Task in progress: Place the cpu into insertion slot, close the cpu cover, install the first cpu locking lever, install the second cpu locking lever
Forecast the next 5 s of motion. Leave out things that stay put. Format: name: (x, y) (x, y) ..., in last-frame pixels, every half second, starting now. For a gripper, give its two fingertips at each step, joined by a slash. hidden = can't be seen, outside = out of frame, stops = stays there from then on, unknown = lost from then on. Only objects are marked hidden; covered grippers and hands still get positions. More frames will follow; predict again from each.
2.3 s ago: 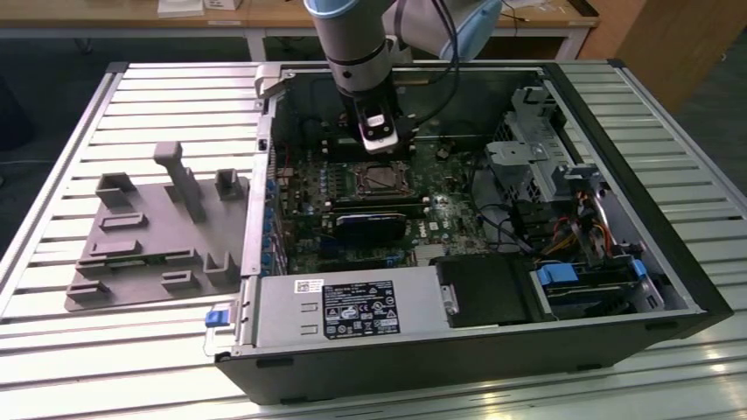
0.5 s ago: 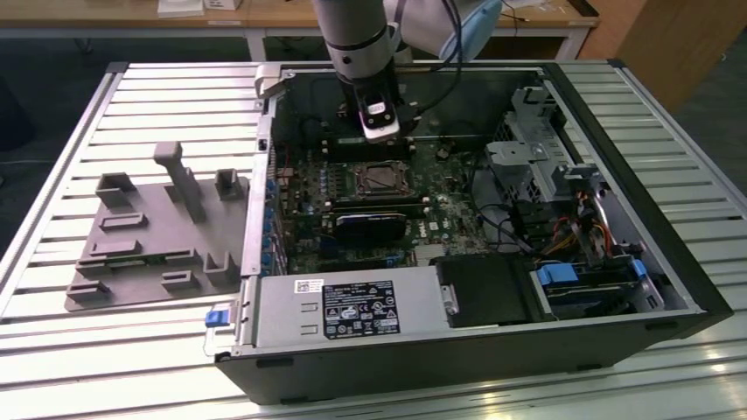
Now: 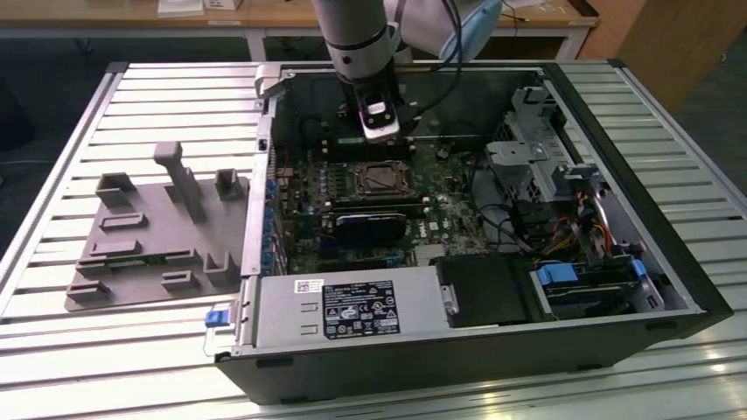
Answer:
gripper: (387, 155)/(387, 155) (386, 159)/(386, 159) (387, 165)/(386, 165) (388, 170)/(387, 170) (387, 176)/(386, 176) (383, 181)/(383, 181) (383, 181)/(382, 181) (383, 178)/(383, 178) (384, 172)/(383, 172) stops

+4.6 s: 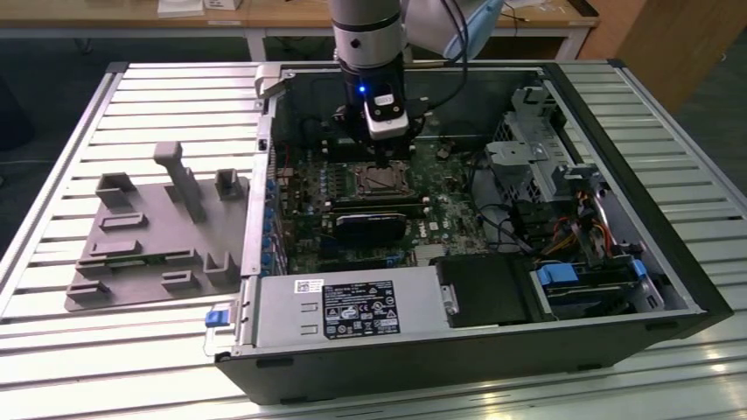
gripper: (384, 170)/(384, 170) (384, 170)/(384, 169) (384, 170)/(384, 169) (385, 172)/(384, 172) (385, 176)/(385, 176) (386, 179)/(386, 179) (386, 182)/(386, 182) stops

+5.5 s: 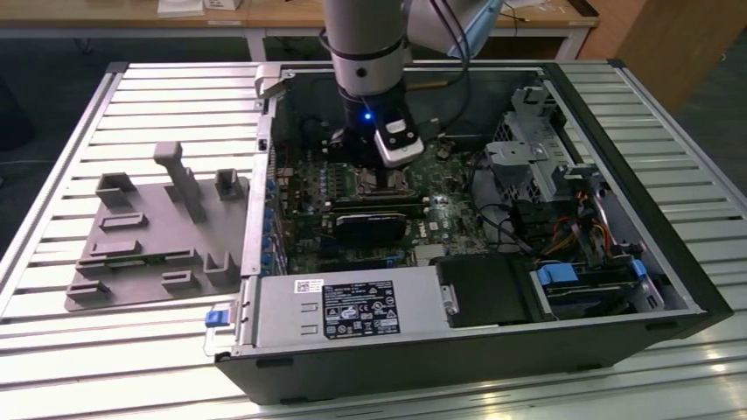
gripper: (383, 190)/(383, 189) (381, 190)/(381, 190) (379, 192)/(378, 192) (377, 194)/(376, 194) (375, 195)/(374, 195) stops

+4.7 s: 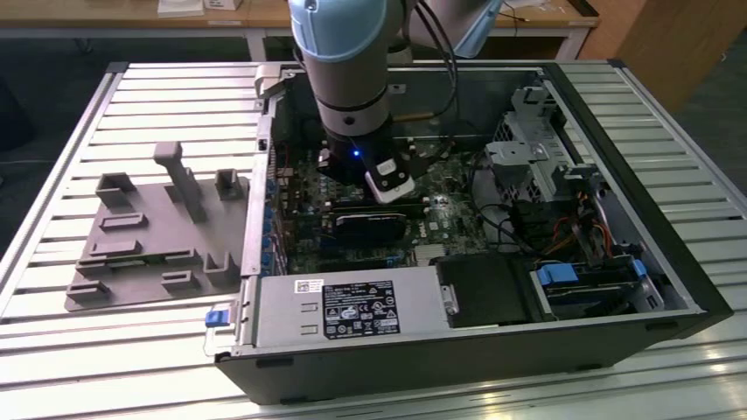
gripper: (371, 198)/(370, 198) (370, 196)/(369, 196) (369, 199)/(369, 199) (367, 198)/(367, 198) (365, 198)/(365, 198) (362, 198)/(362, 198) (361, 197)/(361, 197) (360, 196)/(360, 196) stops

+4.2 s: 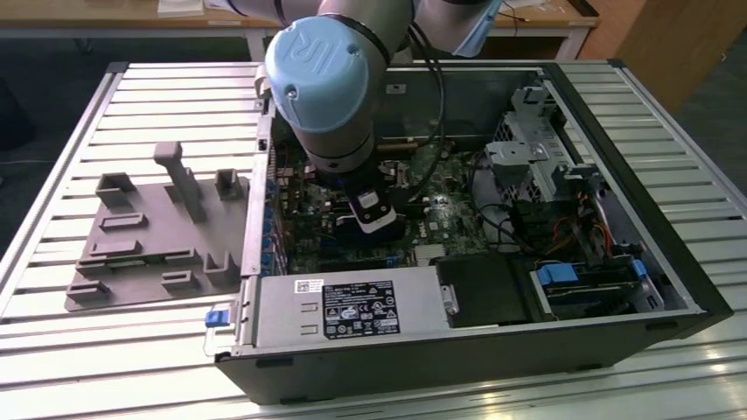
gripper: (358, 197)/(357, 197) (357, 196)/(356, 196) (357, 189)/(356, 189) (359, 185)/(359, 185) (366, 186)/(365, 186) (374, 186)/(373, 186) (381, 186)/(380, 186) stops

